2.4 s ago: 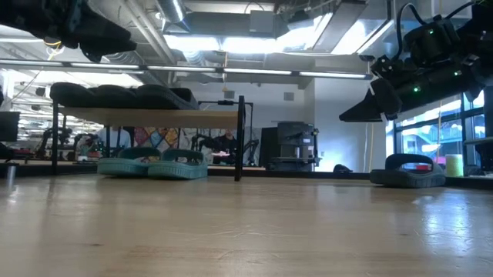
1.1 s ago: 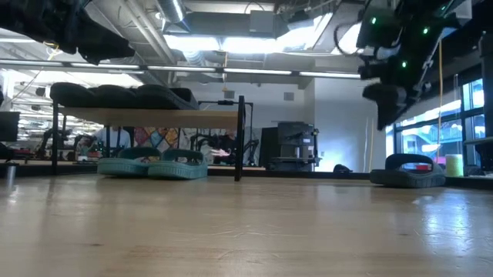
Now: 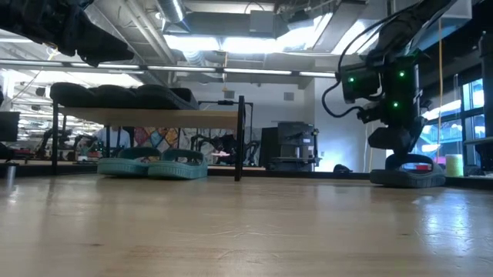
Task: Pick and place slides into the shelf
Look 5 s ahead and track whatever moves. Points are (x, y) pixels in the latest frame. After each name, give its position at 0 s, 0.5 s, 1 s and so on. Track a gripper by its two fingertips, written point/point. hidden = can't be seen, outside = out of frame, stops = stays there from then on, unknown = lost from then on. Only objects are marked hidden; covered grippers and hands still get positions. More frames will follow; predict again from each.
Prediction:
black slide sandal: (408, 172) (407, 172) (396, 165) (365, 142) (303, 93) (241, 45) (234, 62) (227, 79) (221, 93) (218, 96) (216, 97)
left gripper: (134, 55)/(127, 45) (133, 56)/(127, 46) (133, 57)/(127, 47) (133, 58)/(126, 49) (131, 62)/(125, 53) (130, 66)/(123, 57) (130, 68)/(122, 59) (129, 69)/(122, 60) stops
right gripper: (401, 164)/(404, 158) (400, 165)/(402, 161) (392, 156)/(395, 154) (364, 132)/(368, 130) (307, 82)/(310, 80) (249, 32)/(253, 31) (239, 52)/(242, 51) (228, 72)/(232, 71) (220, 89)/(223, 87) stops

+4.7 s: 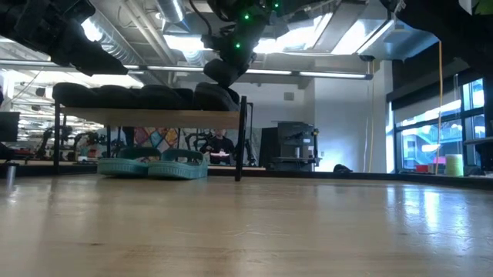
left gripper: (128, 72)/(120, 62) (128, 72)/(120, 62) (128, 72)/(120, 62) (129, 69)/(121, 60) (132, 59)/(125, 48) (131, 57)/(122, 44) (132, 57)/(125, 45) (139, 40)/(136, 28) (161, 59)/(159, 55) (178, 59)/(176, 55) (172, 72)/(170, 68)
right gripper: (219, 92)/(222, 90) (219, 92)/(222, 90) (218, 91)/(222, 90) (219, 83)/(225, 81) (234, 52)/(239, 47) (253, 52)/(257, 50) (279, 65)/(281, 67) (297, 92)/(300, 95) (298, 95)/(301, 97) stops

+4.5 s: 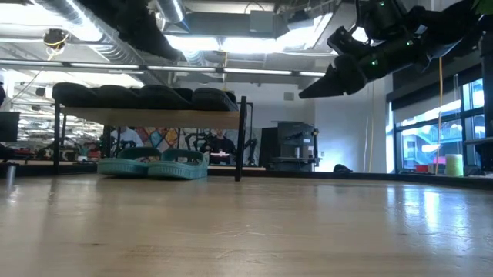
left gripper: (178, 59)/(176, 55) (172, 72)/(170, 68) (166, 84)/(164, 82) (164, 91)/(162, 89) (168, 97)/(165, 95) (170, 95)/(166, 93) (158, 78)/(154, 72) (147, 60)/(142, 51) (136, 48)/(130, 37) (130, 58)/(124, 46) (134, 61)/(127, 51)
right gripper: (298, 95)/(301, 98) (300, 98)/(302, 101) (301, 101)/(304, 103) (302, 102)/(304, 105) (302, 102)/(304, 106) (305, 102)/(307, 105) (320, 95)/(322, 100) (335, 88)/(337, 95) (350, 83)/(352, 91) (364, 81)/(364, 90) (367, 78)/(367, 86)

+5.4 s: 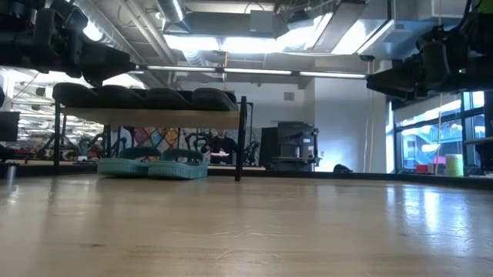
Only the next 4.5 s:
right gripper: (367, 78)/(367, 86) (374, 68)/(373, 77) (375, 75)/(374, 85) stops

